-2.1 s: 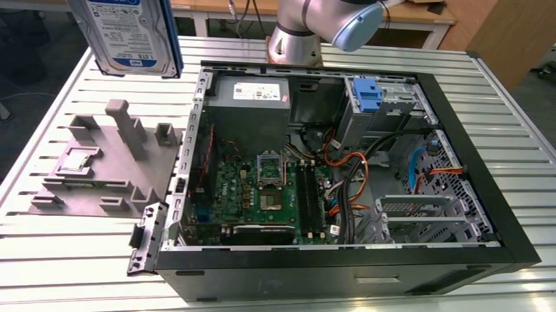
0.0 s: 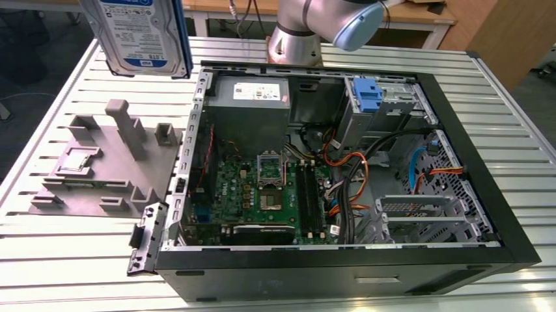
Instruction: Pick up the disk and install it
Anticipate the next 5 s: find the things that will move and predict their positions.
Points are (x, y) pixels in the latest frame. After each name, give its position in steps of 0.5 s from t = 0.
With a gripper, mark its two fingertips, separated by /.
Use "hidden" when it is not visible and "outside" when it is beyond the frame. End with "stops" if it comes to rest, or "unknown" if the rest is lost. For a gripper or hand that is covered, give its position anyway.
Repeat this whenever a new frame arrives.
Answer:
hard disk in blue caddy: (142, 26) (148, 26) (154, 26) (162, 26) (172, 27) (181, 28) (191, 28) (196, 29) (195, 33) (206, 35) (219, 36)
black Robotiq gripper: outside outside outside outside outside outside outside (157, 2)/(161, 0) (156, 5)/(160, 0) (169, 7)/(172, 1) (184, 9)/(186, 1)

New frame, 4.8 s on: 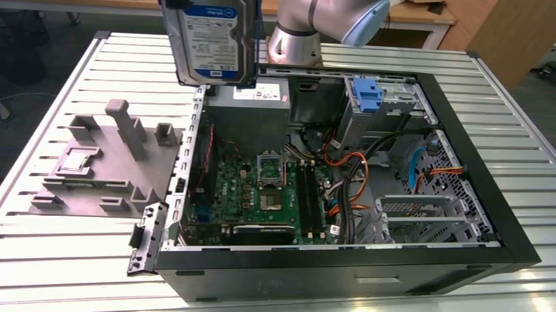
hard disk in blue caddy: (213, 36) (229, 37) (246, 38) (262, 40) (264, 47) (272, 52) (285, 55) (291, 56) (298, 56) (304, 57) (310, 57)
black Robotiq gripper: (176, 9)/(179, 1) (195, 10)/(198, 2) (215, 12)/(216, 3) (234, 13)/(235, 4) (234, 21)/(235, 12) (243, 27)/(244, 17) (260, 31)/(260, 22) (267, 32)/(266, 22) (274, 32)/(273, 23) (281, 33)/(280, 24) (288, 34)/(287, 24)

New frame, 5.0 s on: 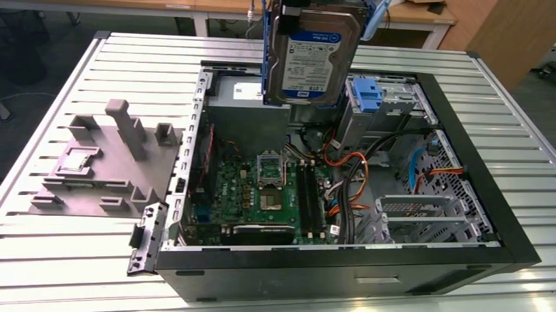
hard disk in blue caddy: (310, 57) (311, 59) (312, 61) (313, 62) (314, 67) (314, 71) (315, 75) (317, 80) (318, 85) (325, 87) (333, 89)
black Robotiq gripper: (288, 34)/(287, 24) (288, 36)/(287, 26) (288, 37)/(287, 28) (288, 39)/(288, 29) (289, 44)/(288, 34) (289, 48)/(288, 38) (289, 53)/(288, 42) (290, 58)/(289, 47) (291, 63)/(290, 52) (298, 66)/(297, 54) (307, 68)/(306, 57)

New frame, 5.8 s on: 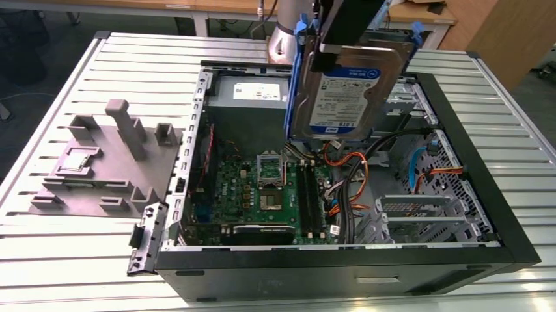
hard disk in blue caddy: (346, 92) (352, 101) (358, 110) (365, 118) (380, 123) (394, 127) (406, 135) (418, 142) (430, 149) (444, 154) (456, 159)
black Robotiq gripper: (321, 71)/(320, 60) (327, 81)/(325, 70) (333, 91)/(330, 80) (340, 101)/(338, 89) (357, 107)/(354, 94) (374, 113)/(370, 100) (388, 121)/(384, 108) (402, 129)/(397, 116) (416, 138)/(411, 124) (432, 144)/(427, 130) (446, 150)/(440, 136)

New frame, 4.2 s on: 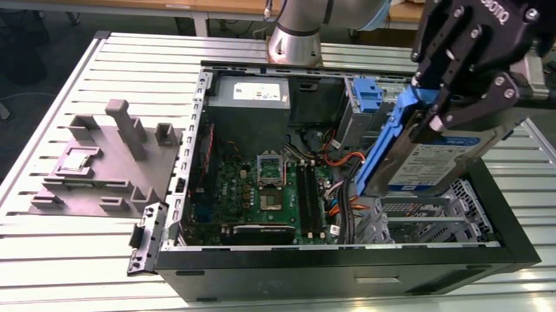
hard disk in blue caddy: (435, 152) (450, 155) (458, 161) (465, 166) (466, 169) (466, 171) (467, 173) (467, 174) (465, 175) (462, 176) (460, 176)
black Robotiq gripper: (421, 141)/(416, 127) (439, 146)/(433, 132) (450, 153)/(444, 139) (458, 160)/(452, 146) (458, 163)/(452, 148) (457, 166)/(451, 151) (459, 168)/(453, 153) (459, 169)/(453, 155) (457, 170)/(451, 155) (454, 170)/(448, 156) (452, 171)/(446, 157)

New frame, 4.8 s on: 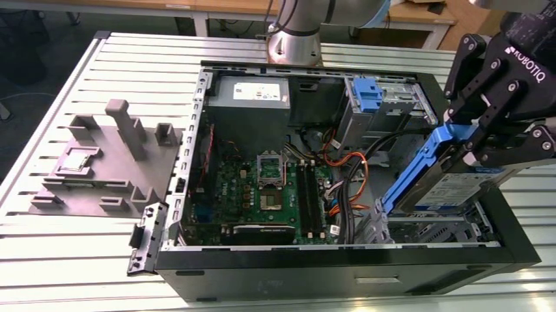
hard disk in blue caddy: (460, 176) (459, 177) (458, 178) (457, 180) (455, 181) (454, 182) (446, 189) (431, 205) (418, 215) (410, 222) (410, 222)
black Robotiq gripper: (453, 171)/(447, 156) (451, 173)/(445, 158) (450, 174)/(444, 160) (448, 176)/(442, 162) (446, 178)/(440, 163) (445, 179)/(439, 165) (445, 181)/(436, 162) (447, 184)/(433, 153) (445, 183)/(433, 154) (441, 178)/(434, 160) (438, 174)/(434, 167)

